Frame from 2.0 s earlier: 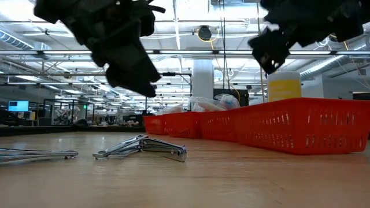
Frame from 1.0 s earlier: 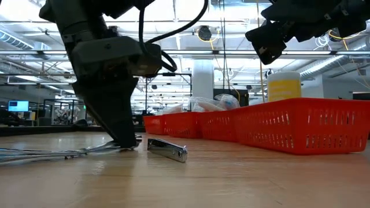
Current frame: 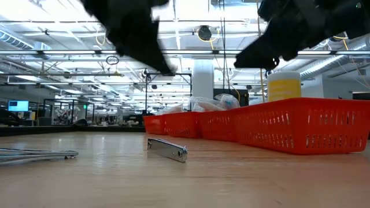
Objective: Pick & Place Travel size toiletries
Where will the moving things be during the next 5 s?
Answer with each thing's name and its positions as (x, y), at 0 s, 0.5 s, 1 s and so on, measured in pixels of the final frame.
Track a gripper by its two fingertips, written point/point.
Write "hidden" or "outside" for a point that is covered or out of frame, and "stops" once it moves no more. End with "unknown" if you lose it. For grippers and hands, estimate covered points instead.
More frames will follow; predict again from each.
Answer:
silver nail clipper: (158, 67) (194, 20) (209, 12) (213, 15) (225, 21) (249, 28) (298, 68) hidden hidden hidden hidden
robot's left gripper: (158, 90)/(159, 90) (206, 13)/(207, 12) outside outside (236, 3)/outside outside (176, 74)/(181, 69) (179, 86)/(183, 81) (177, 85)/(160, 86) (176, 146)/(151, 156) (154, 161)/(145, 163)
robot's right gripper: (241, 60)/(238, 65) (221, 53)/(220, 59) (215, 17)/(210, 33) (214, 16)/(210, 26) (213, 23)/(212, 26) (226, 38)/(223, 41) (310, 88)/(305, 93) (316, 81)/(296, 99) stops

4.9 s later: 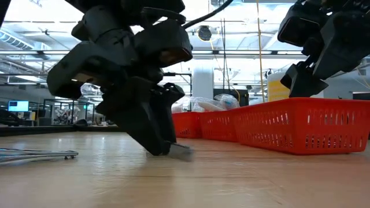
silver nail clipper: (171, 150) (156, 124) (176, 24) (193, 11) (208, 12) (209, 16) (208, 24) (207, 32) (287, 17) (315, 81) hidden
robot's left gripper: (157, 160)/(142, 163) (147, 134)/(145, 134) (174, 27)/(173, 26) (191, 8)/(190, 7) (208, 9)/(208, 8) (208, 15)/(208, 14) (208, 17)/(209, 16) (203, 37)/(205, 32) (169, 67)/(170, 61) (138, 98)/(140, 93) (128, 97)/(128, 81)
robot's right gripper: (316, 81)/(295, 98) (316, 81)/(296, 98) (311, 82)/(292, 97) (231, 11)/(226, 23) outside/(218, 13) (215, 8)/(212, 20) (214, 13)/(213, 14) (213, 25)/(213, 25) (277, 7)/(276, 8) (309, 67)/(303, 73) (301, 66)/(285, 81)

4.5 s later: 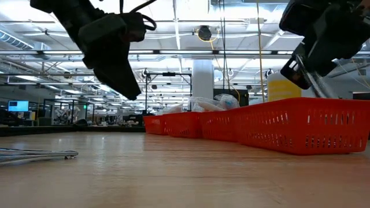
silver nail clipper: (34, 155) (32, 155) (30, 155) (28, 155) (18, 149) (10, 145) (10, 145) (10, 145) (14, 144) (43, 124) (127, 36)
robot's left gripper: (138, 98)/(140, 93) (128, 97)/(128, 81) (47, 106)/(36, 79) outside outside (3, 94)/outside outside outside (4, 155)/outside (2, 156)/outside (116, 66)/(115, 65)
robot's right gripper: (309, 67)/(303, 73) (301, 66)/(285, 81) (300, 65)/(283, 79) (300, 65)/(283, 78) (300, 64)/(283, 78) (301, 65)/(283, 78) (301, 65)/(283, 79) (293, 67)/(278, 80) (290, 69)/(276, 81) (290, 69)/(276, 81) (272, 43)/(259, 58)

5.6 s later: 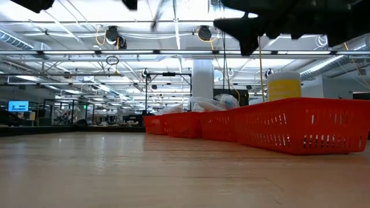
silver nail clipper: (164, 5) (175, 2) (261, 18) (302, 52) (333, 100) (339, 110) stops
robot's left gripper: outside outside outside (308, 31)/(311, 26) (296, 83)/(303, 74) (278, 57)/(293, 27) outside (116, 10)/outside (90, 40)/(77, 26) (90, 54)/(77, 41) (91, 51)/(77, 37)
robot's right gripper: (226, 12)/(218, 27) (213, 30)/(209, 44) outside outside outside outside outside/(254, 2) outside outside/(303, 7) (315, 10)/(301, 22) (313, 36)/(298, 46)

